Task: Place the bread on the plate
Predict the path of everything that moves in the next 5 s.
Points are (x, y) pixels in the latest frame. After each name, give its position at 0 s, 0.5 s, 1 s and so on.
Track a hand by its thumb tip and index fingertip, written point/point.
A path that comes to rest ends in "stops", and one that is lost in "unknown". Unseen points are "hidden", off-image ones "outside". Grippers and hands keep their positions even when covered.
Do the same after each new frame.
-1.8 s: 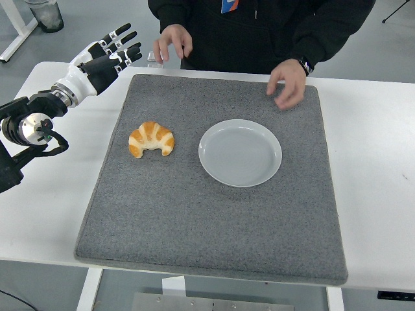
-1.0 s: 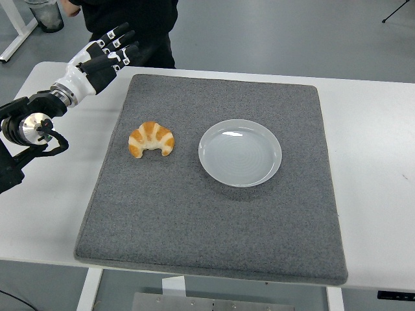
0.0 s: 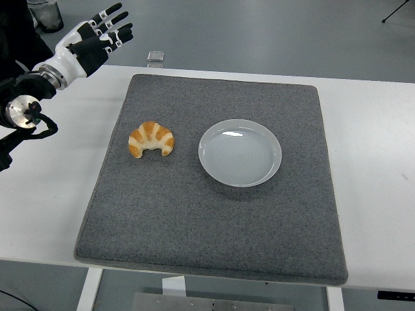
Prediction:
croissant bread: (151, 139) (151, 139) (151, 139) (151, 139) (151, 139) (151, 137) (151, 134) (150, 122) (135, 101) (88, 57) (121, 1)
black and white robot hand: (132, 25)/(121, 5) (147, 64)/(149, 25) (136, 107)/(159, 64) (141, 132)/(164, 91) (151, 148)/(170, 110) (157, 151)/(172, 117) (157, 145)/(168, 121) (156, 133)/(166, 113) (141, 112)/(151, 92) (95, 68)/(104, 47) (126, 3)/(138, 0)

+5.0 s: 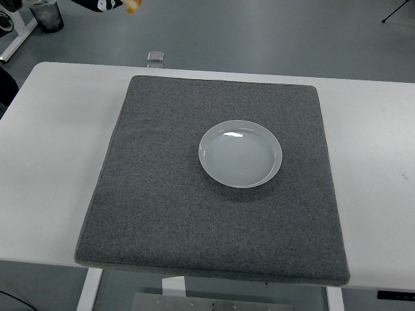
croissant bread: (117, 0) (219, 19) (237, 111) (238, 132) (241, 149) (236, 148) (235, 147) (235, 143) stops
black and white robot hand: (122, 2)/(134, 0) (223, 31)/(241, 7) (238, 122)/(259, 105) (240, 142)/(258, 126) (244, 159)/(261, 143) (240, 158)/(255, 141) (238, 157)/(253, 140) (237, 158)/(257, 127) (235, 135)/(257, 88) (229, 88)/(242, 39) (197, 24)/(185, 3)

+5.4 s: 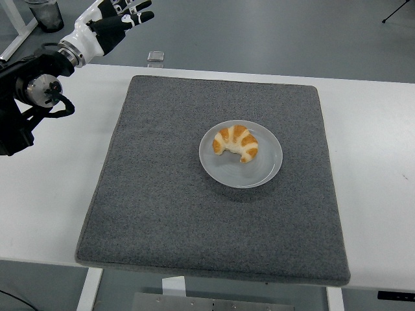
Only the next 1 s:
black and white robot hand: (153, 14)/(138, 0) (149, 42)/(137, 17) (145, 45)/(132, 17)

